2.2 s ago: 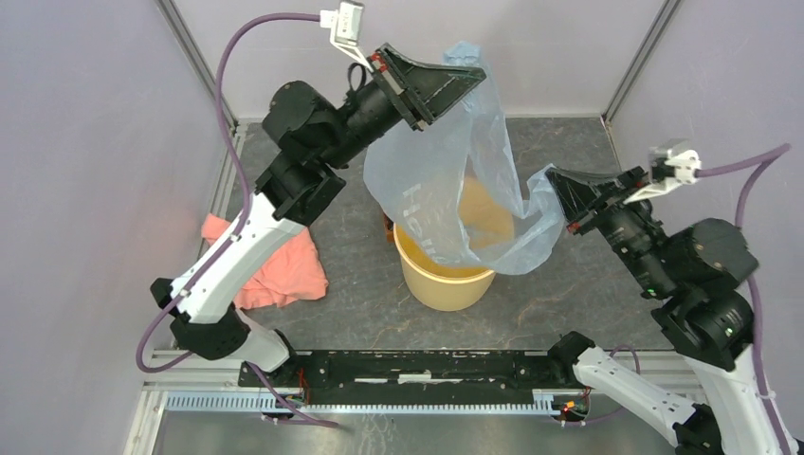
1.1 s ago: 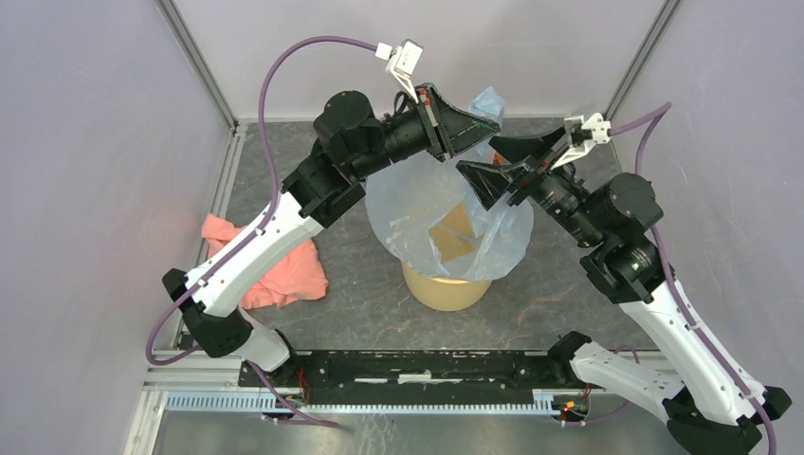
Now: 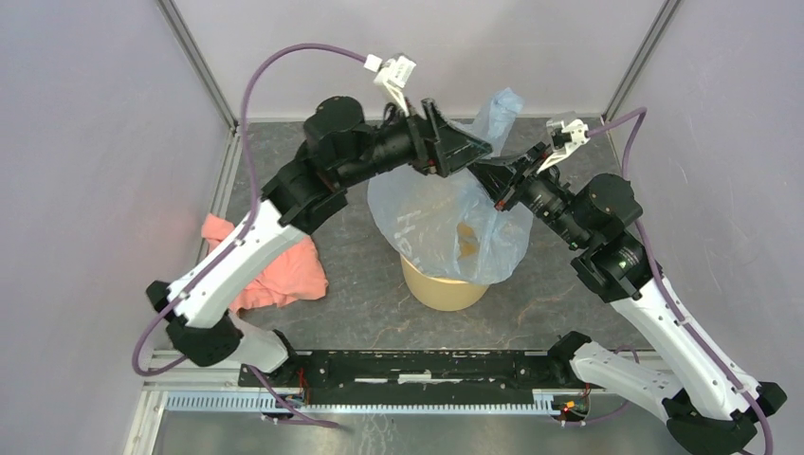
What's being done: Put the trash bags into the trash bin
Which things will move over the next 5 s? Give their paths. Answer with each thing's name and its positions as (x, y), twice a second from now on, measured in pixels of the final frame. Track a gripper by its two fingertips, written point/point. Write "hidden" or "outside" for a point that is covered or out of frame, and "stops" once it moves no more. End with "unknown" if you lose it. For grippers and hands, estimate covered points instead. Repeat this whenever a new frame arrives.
translucent blue trash bag: (451, 207) (452, 204) (461, 207) (484, 214) (482, 217) (477, 220) (475, 221) (476, 225) (476, 228) (470, 233) (460, 230)
robot's left gripper: (467, 139)/(490, 144) (330, 144)/(363, 139) (390, 182)/(401, 182) (443, 219)/(450, 220) (446, 237)/(454, 237) (410, 198)/(436, 203) (426, 196)/(435, 197) (442, 231)/(443, 231) (409, 211)/(439, 218) (415, 158)/(449, 163) (437, 170)/(437, 170)
robot's right gripper: (468, 159)/(468, 159) (472, 164)/(472, 164) (475, 165)/(475, 165) (472, 162)/(472, 162) (461, 168)/(461, 168) (460, 178)/(460, 178) (460, 180)/(460, 180) (451, 184)/(451, 184) (444, 198)/(444, 198) (432, 202)/(432, 202) (433, 208)/(443, 191)

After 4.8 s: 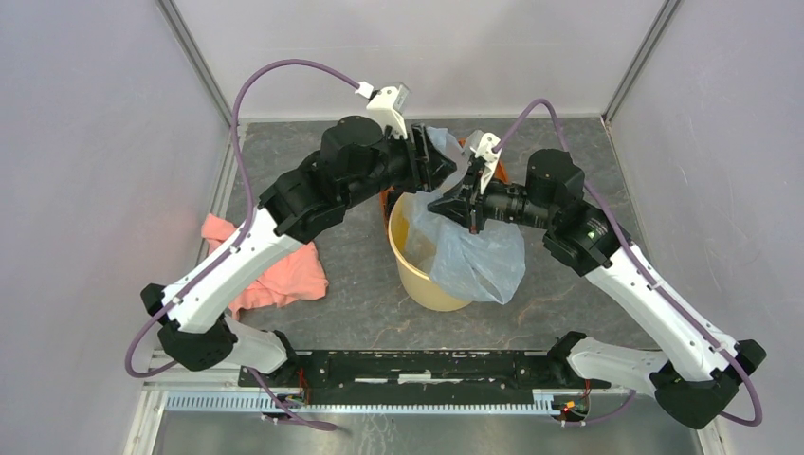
translucent blue trash bag: (467, 236) (451, 223) (446, 217) (438, 220) (429, 226) (437, 228) (430, 231) (432, 234) (438, 237) (450, 235) (443, 240)
robot's left gripper: (436, 163)/(454, 164) (422, 172)/(422, 172) (414, 161)/(414, 161) (412, 169)/(412, 169) (402, 207)/(402, 207) (399, 213)/(399, 213) (399, 215)/(399, 215) (393, 226)/(393, 226) (373, 257)/(373, 257) (355, 262)/(355, 262) (364, 269)/(364, 269)
robot's right gripper: (428, 206)/(428, 206) (461, 222)/(484, 184) (464, 300)/(468, 261) (435, 247)/(451, 230) (444, 254)/(466, 232) (458, 255)/(478, 217) (429, 245)/(443, 212) (478, 216)/(478, 216) (522, 224)/(522, 224) (579, 191)/(579, 191) (530, 218)/(573, 207)

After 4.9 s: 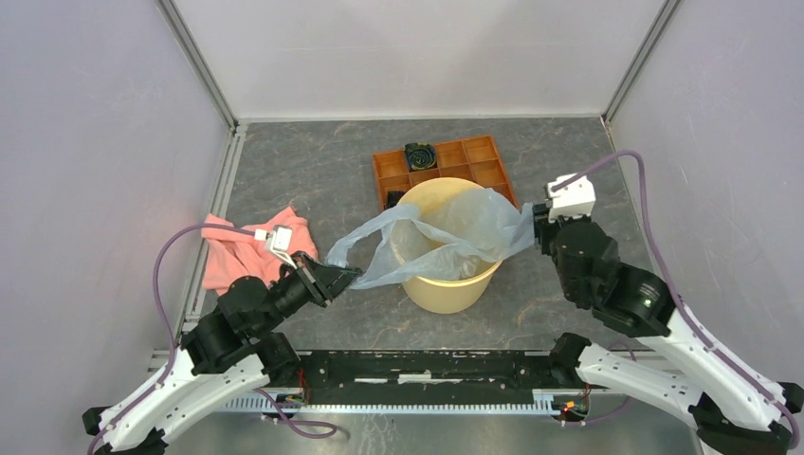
robot's left gripper: (361, 268)/(361, 268) (368, 270)/(370, 271) (370, 273)/(376, 273) (377, 279)/(377, 279) (373, 287)/(373, 287) (359, 291)/(381, 285) (326, 245)/(353, 249) (366, 240)/(397, 251) (374, 230)/(378, 231) (364, 201)/(364, 201) (369, 190)/(369, 190)
robot's right gripper: (538, 211)/(560, 207) (535, 236)/(575, 227) (503, 251)/(531, 243) (517, 248)/(517, 248) (530, 259)/(533, 258) (516, 259)/(551, 251) (513, 264)/(545, 232) (499, 257)/(514, 240) (518, 213)/(518, 213) (514, 185)/(516, 184) (503, 176)/(509, 174)

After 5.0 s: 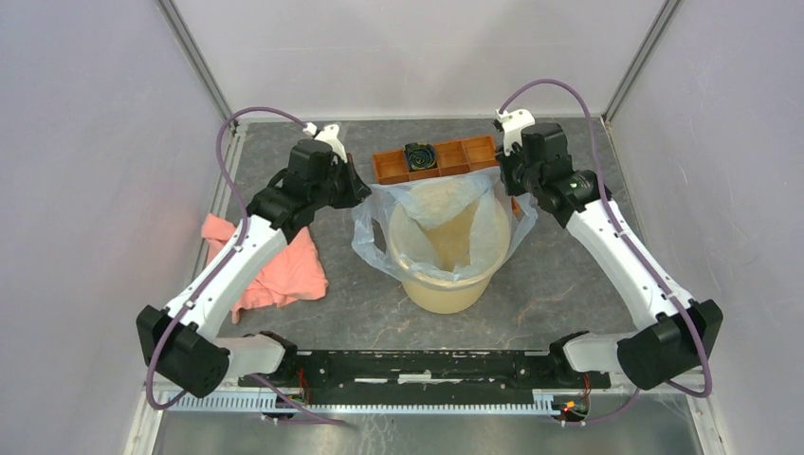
translucent blue trash bag: (443, 226) (442, 240) (444, 244) (446, 244) (447, 246) (450, 249) (450, 248) (449, 246) (444, 249) stops
robot's left gripper: (369, 190)/(369, 190) (376, 223)/(376, 223) (354, 238)/(374, 235) (373, 281)/(375, 280) (392, 296)/(392, 296) (373, 290)/(382, 287) stops
robot's right gripper: (503, 177)/(509, 174) (503, 219)/(511, 215) (513, 222)/(546, 213) (517, 248)/(527, 246) (504, 272)/(514, 270) (531, 216)/(566, 213) (440, 227)/(445, 223) (440, 204)/(448, 201) (415, 239)/(435, 221) (422, 243)/(447, 221) (446, 266)/(471, 242)

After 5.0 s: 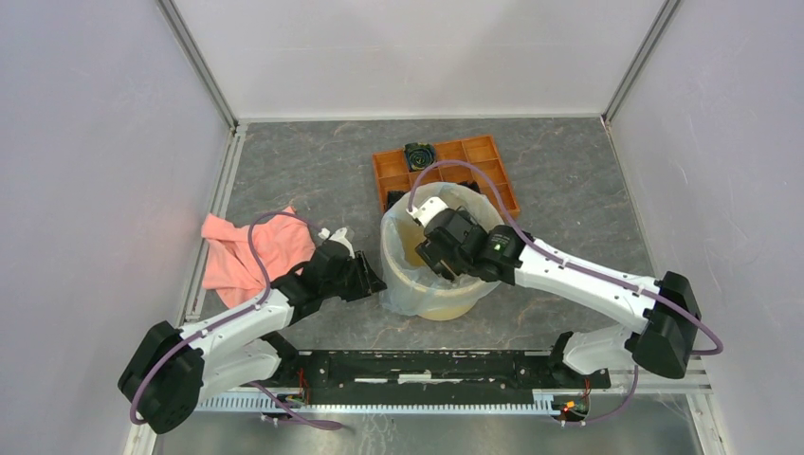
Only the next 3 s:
robot's left gripper: (375, 288)/(384, 285) (375, 287)/(384, 285) (373, 287)/(385, 284) (355, 278)/(377, 272) (275, 156)/(305, 158) (267, 126)/(302, 130) unknown
robot's right gripper: (444, 265)/(469, 241) (443, 272)/(453, 262) (435, 275)/(450, 261) (430, 242)/(458, 217) (530, 196)/(572, 157) (585, 180)/(636, 143) unknown

